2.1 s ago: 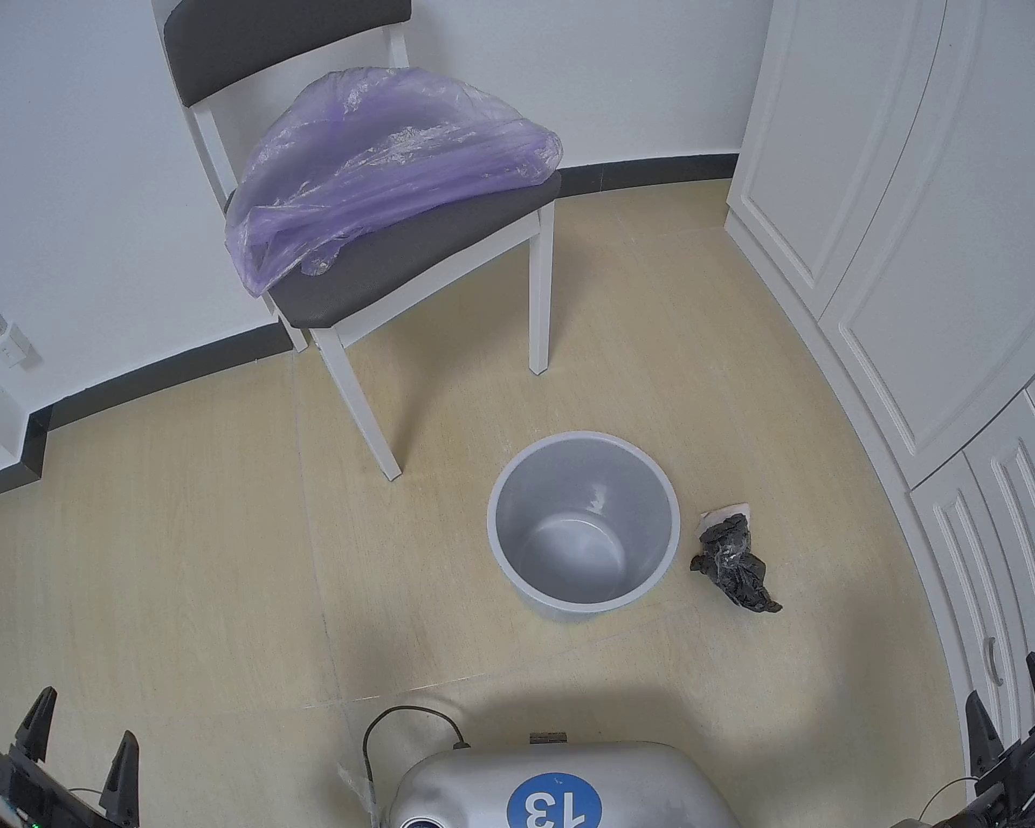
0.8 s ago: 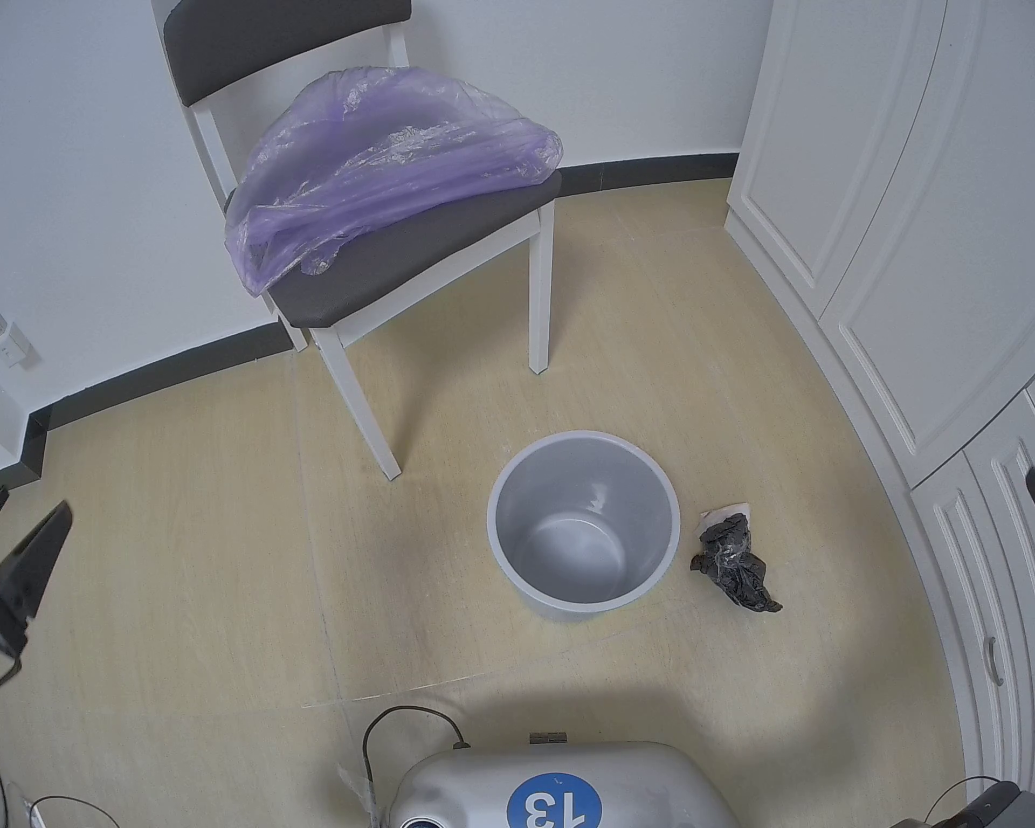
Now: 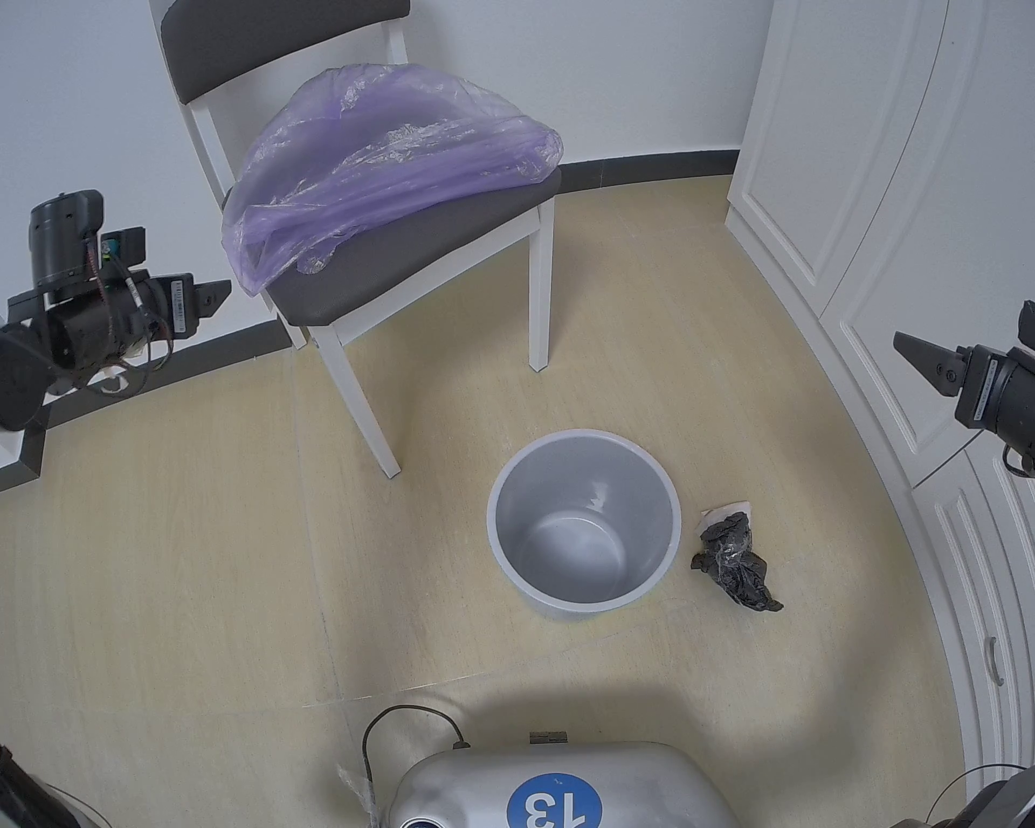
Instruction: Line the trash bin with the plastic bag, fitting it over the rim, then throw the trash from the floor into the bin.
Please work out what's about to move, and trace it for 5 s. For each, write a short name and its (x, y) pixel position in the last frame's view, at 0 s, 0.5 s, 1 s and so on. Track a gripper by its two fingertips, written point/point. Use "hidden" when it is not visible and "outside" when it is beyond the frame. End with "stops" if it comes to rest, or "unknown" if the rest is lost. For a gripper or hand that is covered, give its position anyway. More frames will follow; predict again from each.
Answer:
purple plastic bag: (382, 165) (382, 165) (380, 165) (381, 165) (396, 164) (420, 218) (461, 353) (475, 399) (449, 329) (448, 269) (460, 235)
robot's left gripper: (151, 302)/(226, 298) (172, 276)/(242, 266) (186, 277)/(253, 260) (229, 266)/(232, 265) (280, 212)/(284, 212) (345, 193)/(350, 196) (358, 142)/(363, 145) (373, 67)/(379, 69) outside outside outside
robot's right gripper: (892, 333)/(951, 350) (888, 307)/(945, 330) (898, 303)/(953, 327) (897, 308)/(952, 331) (878, 328)/(934, 345) (834, 386)/(897, 390) (805, 436)/(868, 429) (763, 517)/(830, 484) (696, 606)/(767, 549) (674, 513)/(746, 492) (685, 410)/(748, 431)

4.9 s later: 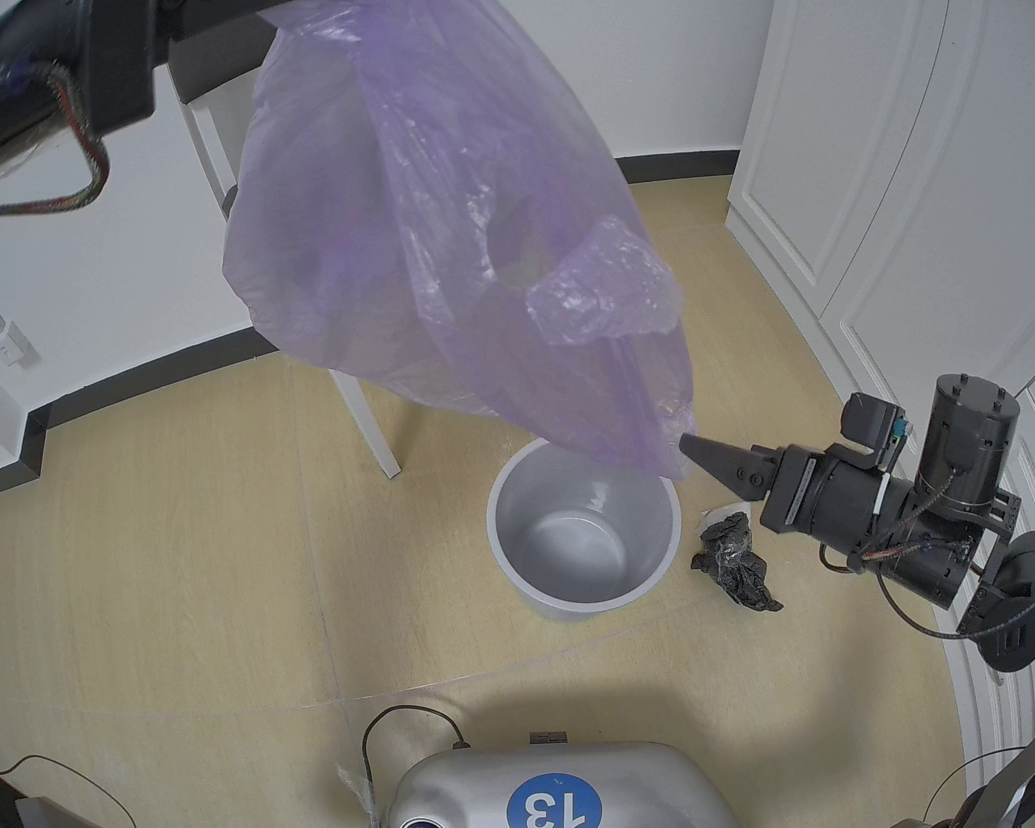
purple plastic bag: (458, 231) (471, 249) (448, 272) (456, 280) (445, 278) (430, 283) (418, 291) (424, 305) (481, 356) (556, 452) (601, 499)
robot's left gripper: outside outside outside outside outside outside outside outside (334, 143)/(339, 144) (428, 321)/(433, 322) (538, 401)/(544, 403)
robot's right gripper: (683, 428)/(749, 444) (675, 440)/(735, 460) (654, 473)/(713, 489) (628, 508)/(685, 519) (596, 513)/(653, 529) (563, 535)/(616, 543) (570, 573)/(577, 573) (609, 553)/(612, 553) (716, 534)/(719, 534) (761, 429)/(764, 428) (702, 440)/(705, 439)

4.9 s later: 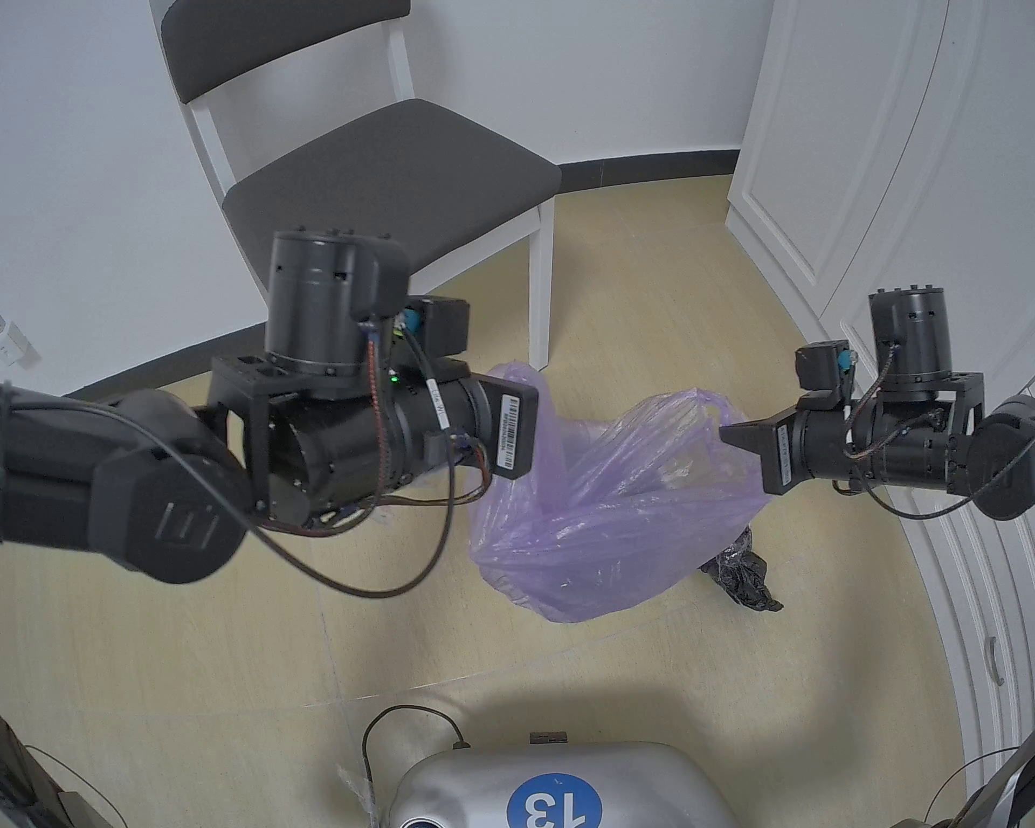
purple plastic bag: (605, 501) (593, 492) (607, 499) (624, 501) (608, 501) (591, 501) (580, 500) (581, 501) stops
robot's left gripper: (525, 402)/(531, 403) (579, 405)/(584, 406) (627, 417)/(631, 418) (667, 412)/(672, 412) (631, 409)/(635, 409) (546, 443)/(550, 443) (535, 448)/(538, 449) (579, 443)/(583, 444) (572, 432)/(576, 433) (583, 430)/(587, 431) (508, 456)/(512, 457)
robot's right gripper: (713, 439)/(716, 437) (668, 432)/(671, 431) (694, 447)/(697, 446) (706, 496)/(709, 494) (676, 502)/(678, 499) (637, 463)/(640, 461) (581, 454)/(584, 452) (633, 472)/(635, 471) (559, 493)/(562, 492) (587, 492)/(590, 491) (684, 460)/(687, 459)

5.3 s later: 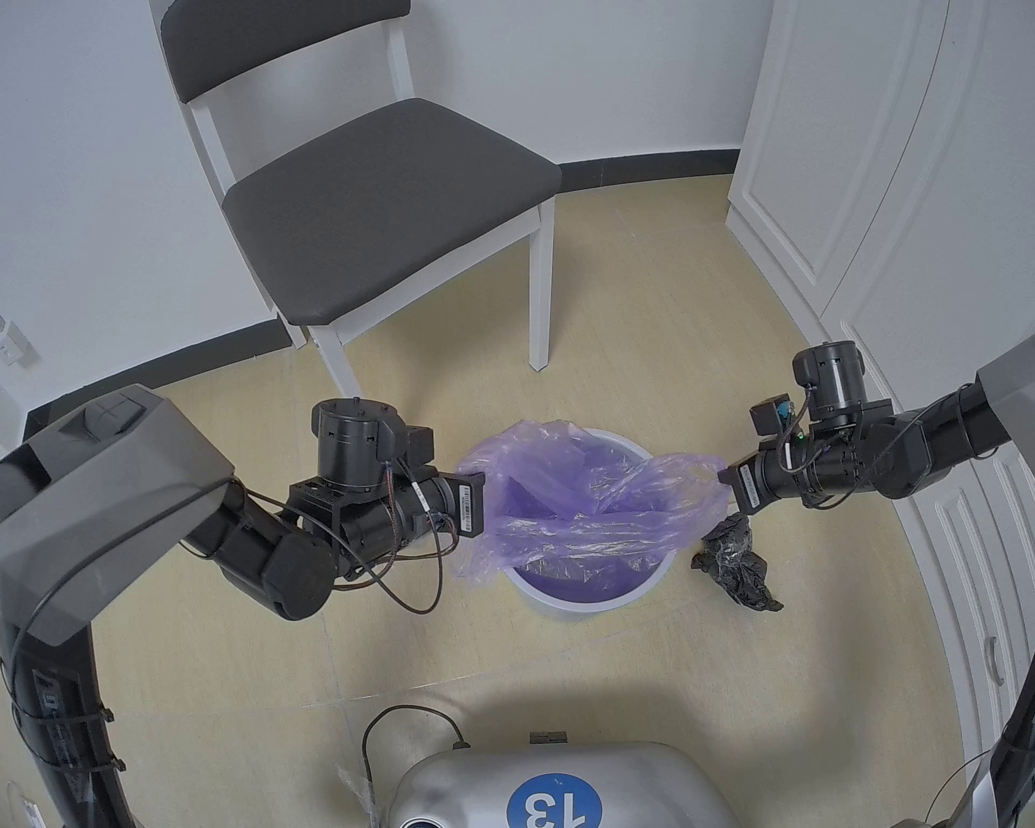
purple plastic bag: (584, 509) (583, 518) (583, 527) (583, 538) (580, 541) (574, 536) (572, 532) (573, 529) (574, 528) stops
robot's left gripper: (471, 491)/(475, 492) (454, 494)/(457, 495) (464, 523)/(467, 524) (462, 551)/(466, 552) (460, 542)/(464, 543) (464, 516)/(468, 517) (464, 501)/(467, 501) (465, 501)/(468, 502) (422, 508)/(488, 519) (414, 513)/(483, 525) (409, 503)/(479, 514)
robot's right gripper: (725, 483)/(728, 482) (735, 505)/(738, 503) (729, 552)/(732, 550) (721, 582)/(724, 580) (708, 583)/(711, 581) (691, 595)/(738, 561) (700, 573)/(752, 522) (660, 523)/(715, 470) (602, 544)/(648, 484) (606, 522)/(624, 499) (614, 468)/(617, 465)

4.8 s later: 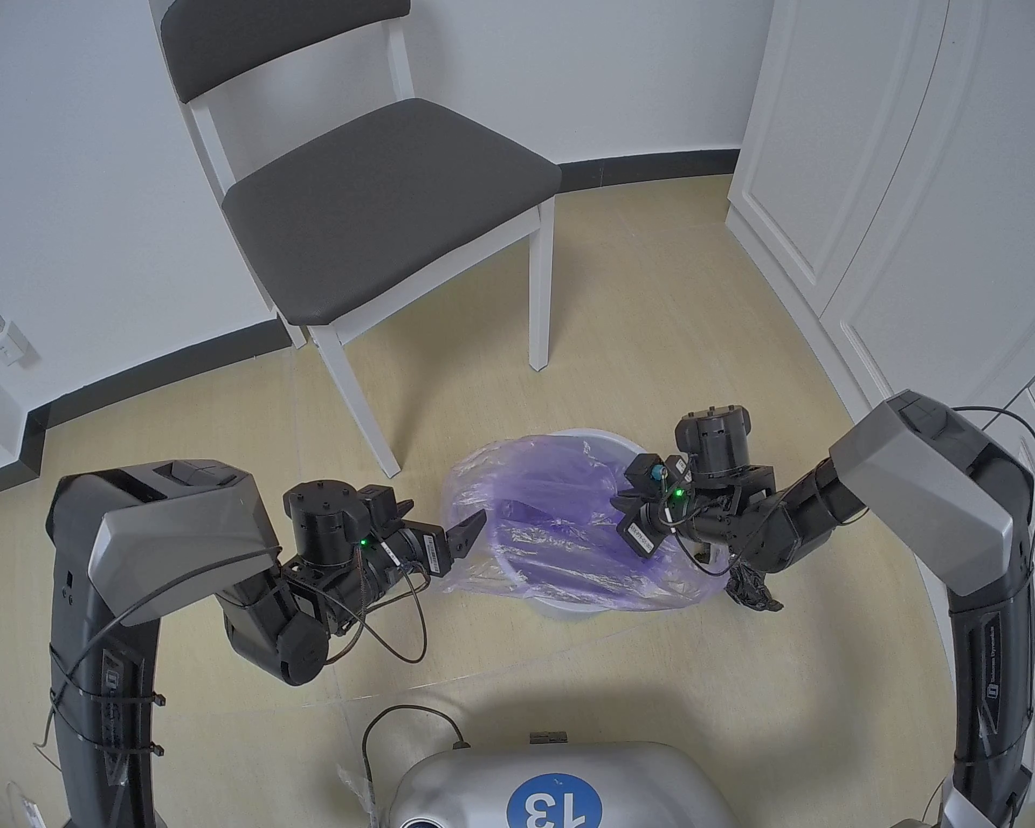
purple plastic bag: (576, 527) (581, 512) (585, 496) (587, 499) (588, 501) (588, 506) (584, 514) (582, 515) (581, 512) stops
robot's left gripper: (411, 512)/(480, 524) (408, 490)/(479, 501) (418, 469)/(489, 480) (439, 465)/(511, 478) (439, 429)/(512, 447) (429, 418)/(499, 430) (431, 443)/(498, 453) (422, 452)/(488, 457) (407, 468)/(479, 474) (414, 500)/(490, 513) (405, 513)/(482, 530)
robot's right gripper: (612, 498)/(614, 495) (620, 440)/(623, 437) (627, 421)/(630, 419) (601, 435)/(655, 393) (650, 456)/(700, 411) (675, 462)/(724, 419) (667, 483)/(716, 444) (665, 506)/(713, 469) (685, 461)/(737, 420) (608, 500)/(665, 442) (568, 537)/(613, 469)

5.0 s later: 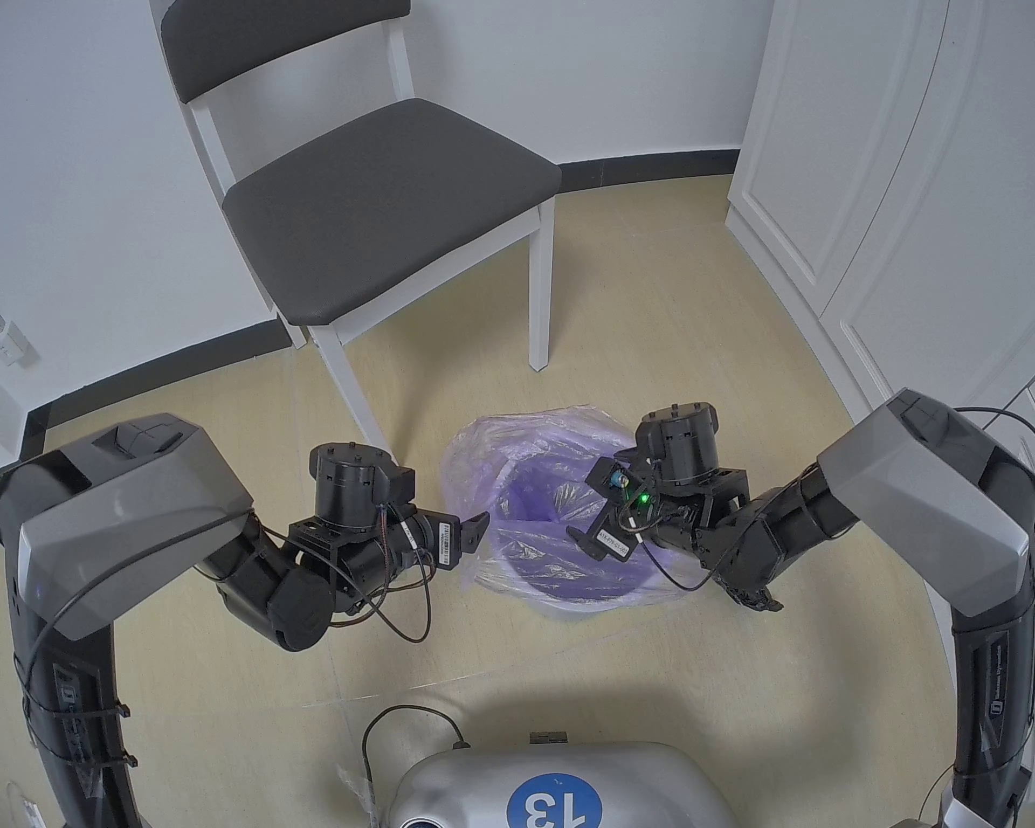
robot's left gripper: (405, 513)/(482, 530) (399, 522)/(476, 539) (400, 545)/(473, 564) (405, 559)/(475, 578) (404, 559)/(473, 577) (414, 551)/(481, 568) (409, 546)/(473, 561) (392, 534)/(462, 552) (370, 521)/(444, 540) (356, 514)/(431, 532) (354, 515)/(429, 533)
robot's right gripper: (568, 537)/(613, 469) (541, 605)/(578, 529) (543, 628)/(580, 552) (648, 540)/(698, 469) (696, 535)/(743, 477) (675, 554)/(722, 505) (679, 558)/(725, 513) (699, 506)/(750, 457) (624, 487)/(676, 429) (611, 477)/(637, 447) (640, 427)/(643, 425)

